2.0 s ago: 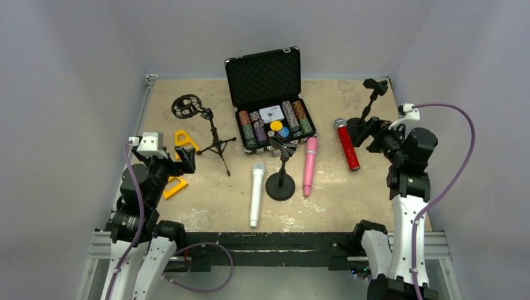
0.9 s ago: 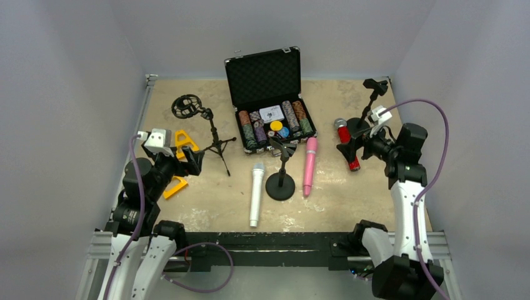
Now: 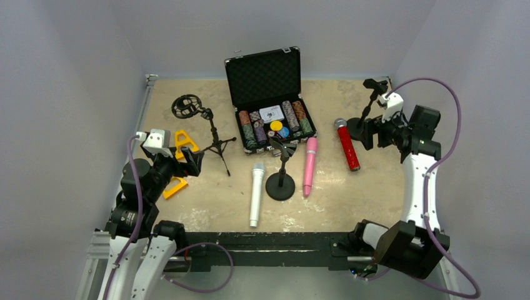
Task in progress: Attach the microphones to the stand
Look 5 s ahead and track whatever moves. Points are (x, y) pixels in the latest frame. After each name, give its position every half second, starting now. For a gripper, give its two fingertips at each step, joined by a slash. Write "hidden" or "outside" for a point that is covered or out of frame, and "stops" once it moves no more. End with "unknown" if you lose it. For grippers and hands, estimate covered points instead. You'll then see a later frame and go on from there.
white microphone: (257, 194) (257, 194) (257, 194) (257, 194) (257, 194) (257, 194) (257, 194) (253, 193) (241, 186) (226, 173) (229, 171)
robot's left gripper: (177, 147)/(202, 151) (178, 147)/(203, 151) (181, 148)/(206, 153) (212, 150)/(228, 160) (235, 175)/(251, 183) (244, 194)/(259, 198) (248, 200)/(262, 203) (248, 201)/(257, 203) (236, 193)/(244, 194) (224, 182)/(233, 185) (229, 177)/(235, 184)
robot's right gripper: (359, 137)/(379, 128) (345, 159)/(360, 150) (343, 161)/(358, 153) (333, 157)/(346, 146) (320, 163)/(328, 149) (319, 162)/(328, 148) (319, 162)/(327, 148) (319, 162)/(327, 148) (319, 162)/(328, 148) (322, 161)/(331, 144) (325, 166)/(331, 145)

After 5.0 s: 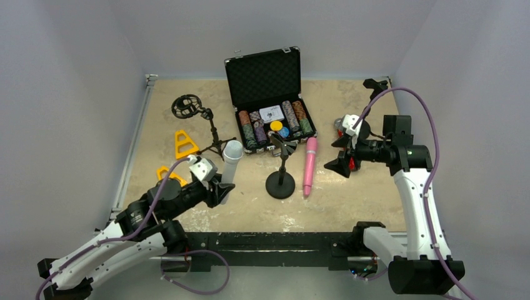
white microphone: (229, 171) (237, 175) (238, 176) (239, 177) (236, 177) (226, 169) (213, 167) stops
robot's left gripper: (228, 177)/(235, 184) (241, 179)/(246, 188) (243, 179)/(248, 188) (238, 179)/(244, 188) (236, 181)/(241, 190) (224, 171)/(230, 180) (212, 172)/(219, 181) stops
robot's right gripper: (325, 165)/(332, 145) (320, 172)/(323, 149) (304, 166)/(305, 143) (294, 164)/(297, 143) (300, 163)/(303, 139) (298, 137)/(303, 114) (285, 138)/(292, 116) (280, 135)/(288, 115) (279, 131)/(289, 110) (272, 139)/(279, 121) (270, 144)/(271, 139)

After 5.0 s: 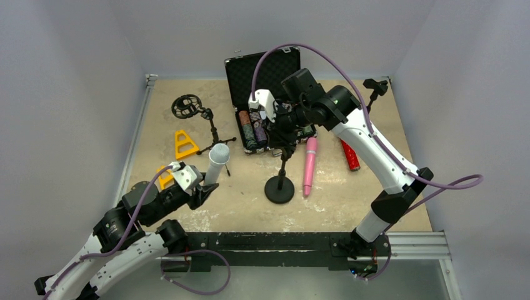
white microphone: (214, 168) (216, 169) (223, 170) (254, 160) (259, 154) (265, 150) (271, 152) stops
robot's left gripper: (212, 174)/(218, 182) (213, 175)/(219, 184) (222, 174)/(228, 183) (253, 164)/(258, 172) (259, 158)/(264, 167) (262, 155)/(268, 163) (272, 158)/(276, 167) (273, 157)/(278, 165) (260, 146)/(272, 166) (224, 150)/(242, 174) (206, 165)/(225, 187)
robot's right gripper: (270, 144)/(271, 140) (274, 159)/(271, 144) (283, 155)/(281, 126) (295, 168)/(294, 141) (291, 166)/(290, 140) (289, 160)/(288, 154) (288, 163)/(287, 154) (288, 171)/(284, 148) (299, 166)/(297, 140) (306, 183)/(305, 156) (304, 186)/(300, 159)

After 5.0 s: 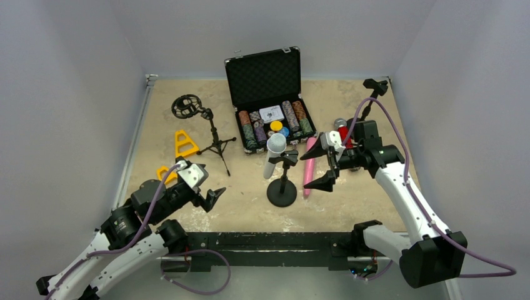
white microphone: (273, 155) (273, 155) (273, 155) (272, 153) (271, 150) (274, 148) (333, 117) (378, 100) (412, 95) (410, 105) (421, 109)
black round-base microphone stand: (282, 178) (282, 178) (282, 178) (283, 179) (284, 180) (287, 178) (333, 153) (369, 139) (397, 134) (397, 140) (398, 143)
robot's right gripper: (304, 186)/(300, 159) (303, 185)/(298, 159) (298, 185)/(294, 159) (289, 184)/(284, 163) (282, 176)/(280, 169) (283, 171)/(282, 170) (327, 144)/(327, 142) (394, 122)/(396, 121) (401, 121)/(403, 120) (399, 129)/(403, 128) (395, 143)/(415, 135)

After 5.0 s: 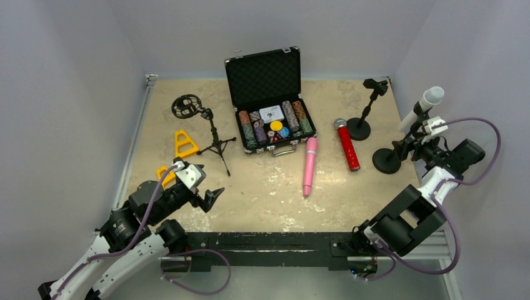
robot's left gripper: (205, 166)/(224, 187) (204, 166)/(224, 187) (204, 166)/(223, 187) (192, 133)/(219, 147) (199, 138)/(225, 144) (217, 158)/(237, 165) (207, 158)/(228, 171) (203, 161)/(224, 175) stops
robot's right gripper: (394, 141)/(412, 133) (390, 162)/(411, 152) (368, 186)/(388, 167) (320, 177)/(327, 151) (308, 179)/(312, 155) (303, 165)/(315, 150) (323, 155)/(341, 147) (337, 159)/(357, 152) (338, 161)/(355, 156) (342, 162)/(357, 157) (343, 166)/(351, 163)

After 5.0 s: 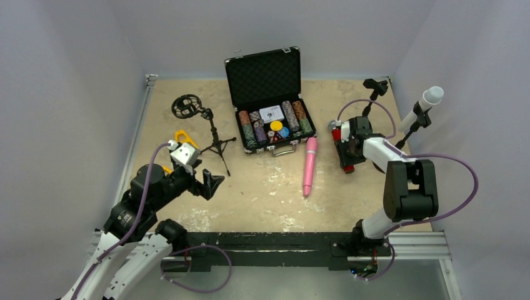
red microphone: (341, 147) (334, 134) (317, 135) (290, 147) (288, 150) (287, 151) (286, 152) (285, 153) (268, 157) (218, 118) (175, 81)
robot's left gripper: (203, 161)/(224, 176) (206, 162)/(226, 178) (233, 168)/(245, 179) (256, 166)/(265, 174) (260, 161)/(268, 167) (262, 160)/(269, 165) (269, 159)/(277, 161) (282, 145)/(289, 146) (284, 144)/(288, 146) (202, 116)/(213, 121) (168, 69)/(181, 70)
robot's right gripper: (343, 166)/(352, 163) (338, 157)/(346, 155) (324, 153)/(330, 149) (306, 171)/(307, 165) (303, 174)/(304, 167) (303, 175)/(303, 169) (302, 175)/(302, 169) (301, 176)/(301, 170) (302, 181)/(300, 167) (307, 183)/(307, 161) (306, 183)/(307, 161)

